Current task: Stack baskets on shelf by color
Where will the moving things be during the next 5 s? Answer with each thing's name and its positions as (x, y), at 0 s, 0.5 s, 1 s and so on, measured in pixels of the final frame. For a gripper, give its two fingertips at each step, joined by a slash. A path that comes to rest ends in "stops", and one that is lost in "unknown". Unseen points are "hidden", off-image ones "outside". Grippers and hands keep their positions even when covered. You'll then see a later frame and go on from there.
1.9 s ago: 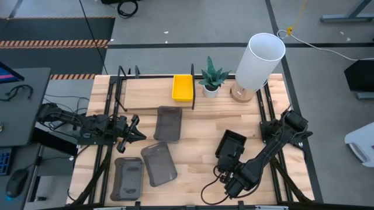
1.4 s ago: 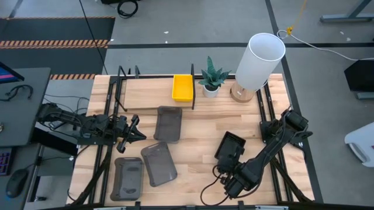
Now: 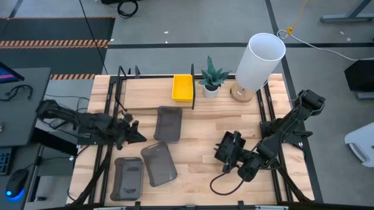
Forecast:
gray translucent basket: (159, 164) (159, 164) (159, 164) (159, 164) (159, 164) (159, 165) (162, 160) (165, 145) (167, 127) (167, 120) (167, 123)
robot's left gripper: (147, 140)/(147, 140) (155, 167)/(155, 167) (163, 182)/(163, 183) (167, 177)/(169, 185) (166, 177)/(168, 186) (163, 182)/(163, 184) (159, 185)/(159, 186) (162, 166)/(162, 166) (164, 146)/(164, 146) (164, 139)/(164, 139) (167, 140)/(167, 144)

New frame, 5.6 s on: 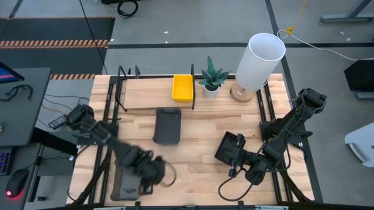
gray translucent basket: (168, 126) (168, 126) (168, 126) (168, 126) (168, 126) (168, 126) (167, 127) (166, 127) (165, 128) (165, 127) (154, 121)
gray translucent basket: (167, 126) (167, 126) (167, 126) (167, 126) (167, 126) (167, 126) (167, 126) (166, 127) (165, 127) (165, 127) (154, 120)
gray translucent basket: (127, 179) (127, 179) (127, 179) (133, 167) (140, 152) (153, 130) (158, 126) (162, 127) (165, 127) (165, 126) (153, 119)
robot's left gripper: (151, 176)/(151, 184) (130, 190)/(130, 200) (129, 196)/(129, 206) (127, 196)/(127, 197) (136, 173)/(136, 174) (153, 152)/(153, 152) (161, 140)/(161, 140) (163, 141)/(163, 144) (165, 142)/(165, 152) (162, 144)/(162, 148) (154, 143)/(154, 143)

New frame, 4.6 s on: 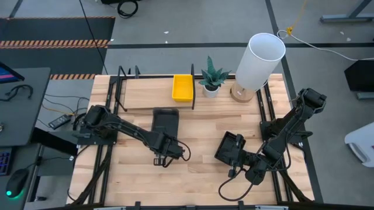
gray translucent basket: (165, 127) (151, 119) (152, 102) (155, 87) (157, 86) (160, 88) stops
gray translucent basket: (165, 127) (151, 118) (152, 100) (155, 86) (157, 84) (160, 86) stops
gray translucent basket: (165, 126) (150, 117) (152, 99) (155, 85) (157, 83) (160, 85) stops
robot's left gripper: (161, 145)/(161, 147) (151, 139)/(151, 140) (152, 120)/(152, 121) (154, 105)/(154, 105) (156, 102)/(156, 103) (159, 102)/(159, 104) (158, 98)/(159, 105) (161, 97)/(162, 106) (189, 121)/(189, 128) (199, 142)/(199, 149) (194, 145)/(193, 151)
robot's right gripper: (217, 153)/(218, 149) (217, 154)/(218, 150) (217, 154)/(217, 150) (217, 154)/(217, 151) (217, 154)/(217, 151) (216, 155)/(217, 151) (217, 156)/(217, 153) (217, 156)/(217, 153) (219, 156)/(219, 152) (229, 150)/(229, 148) (252, 147)/(252, 147)

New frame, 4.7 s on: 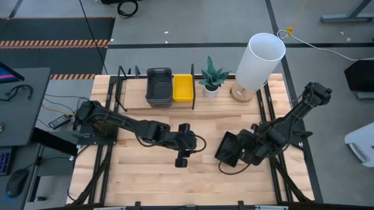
black plastic basket: (230, 149) (224, 148) (217, 147) (209, 147) (199, 148) (196, 149) (196, 148) (188, 142) (169, 130) (148, 123) (136, 116)
robot's left gripper: (196, 145)/(196, 151) (186, 142)/(185, 148) (174, 144)/(173, 149) (171, 143)/(171, 149) (191, 151)/(191, 157) (201, 155)/(203, 166) (198, 157)/(199, 165) (192, 158)/(192, 159) (169, 142)/(169, 143) (146, 130)/(146, 131) (137, 130)/(137, 130)
robot's right gripper: (239, 144)/(239, 143) (250, 148)/(250, 148) (237, 146)/(237, 146) (207, 146)/(207, 146) (223, 139)/(223, 138) (229, 138)/(229, 138) (228, 144)/(228, 143) (227, 145)/(227, 145) stops

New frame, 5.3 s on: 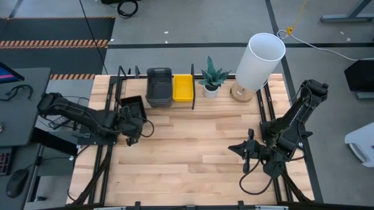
black plastic basket: (134, 111) (133, 108) (133, 106) (134, 104) (134, 109) (135, 113) (135, 113) (135, 113) (134, 112) (133, 109) (135, 101)
robot's left gripper: (137, 124)/(137, 125) (137, 121)/(137, 121) (135, 115)/(137, 119) (134, 113)/(137, 119) (136, 110)/(138, 114) (136, 125)/(137, 131) (135, 128)/(135, 136) (137, 123)/(137, 130) (137, 124)/(137, 127) (133, 123)/(133, 124) (136, 116)/(136, 116)

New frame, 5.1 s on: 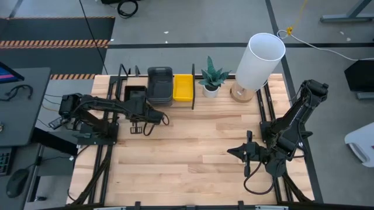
robot's left gripper: (135, 114)/(135, 115) (135, 107)/(135, 107) (135, 102)/(136, 108) (153, 100)/(155, 106) (160, 113)/(161, 116) (153, 116)/(153, 116) (149, 115)/(149, 115) (149, 117)/(149, 117) (149, 121)/(149, 121) (149, 118)/(149, 119) (149, 118)/(149, 119)
robot's right gripper: (227, 151)/(227, 151) (227, 151)/(227, 151) (227, 151)/(227, 151) (229, 151)/(229, 151) (221, 139)/(221, 139) (228, 127)/(228, 127) (227, 118)/(227, 118) (227, 116)/(227, 116) (227, 120)/(227, 119) stops

